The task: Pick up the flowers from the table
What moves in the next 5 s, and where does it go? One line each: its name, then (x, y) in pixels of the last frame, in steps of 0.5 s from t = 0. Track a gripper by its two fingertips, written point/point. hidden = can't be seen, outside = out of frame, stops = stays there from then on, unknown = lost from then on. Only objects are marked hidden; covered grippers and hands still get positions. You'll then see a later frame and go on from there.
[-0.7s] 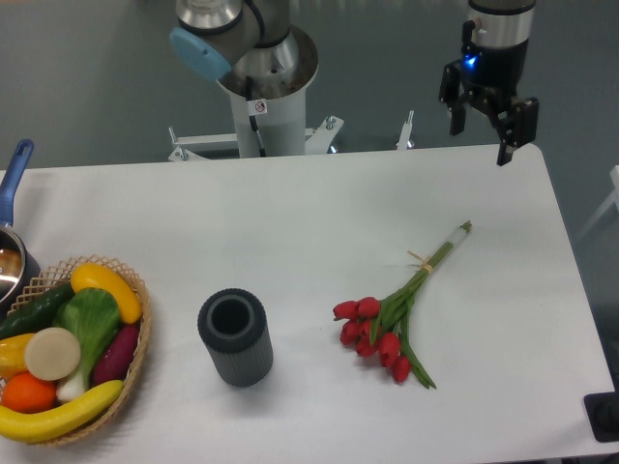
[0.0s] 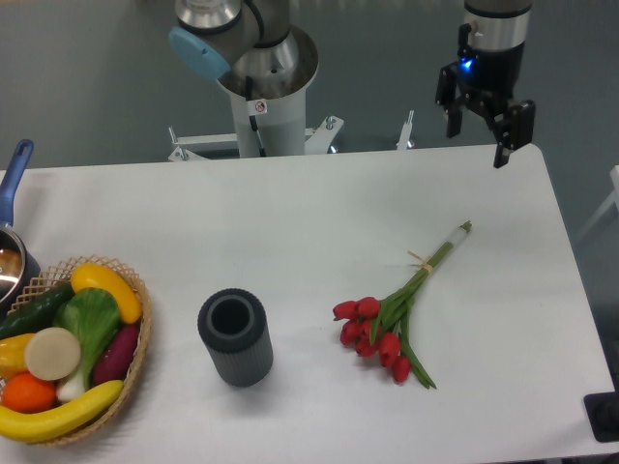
gripper: (498, 162)/(455, 134) (476, 187)/(429, 161) (467, 244)/(419, 219) (457, 283)/(411, 256) (437, 297)/(395, 269) (426, 298)/(385, 269) (428, 304)/(388, 276) (420, 303)/(393, 283) (413, 299)/(399, 289) (418, 300)/(406, 292) (438, 294)/(424, 286)

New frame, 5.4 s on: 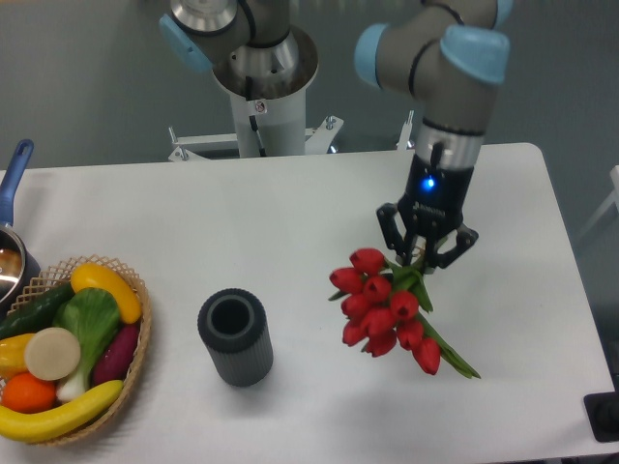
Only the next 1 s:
bouquet of red tulips: (399, 293) (385, 260) (374, 235)
gripper: (420, 284)/(402, 278) (382, 259)/(360, 249) (382, 250)/(360, 240)

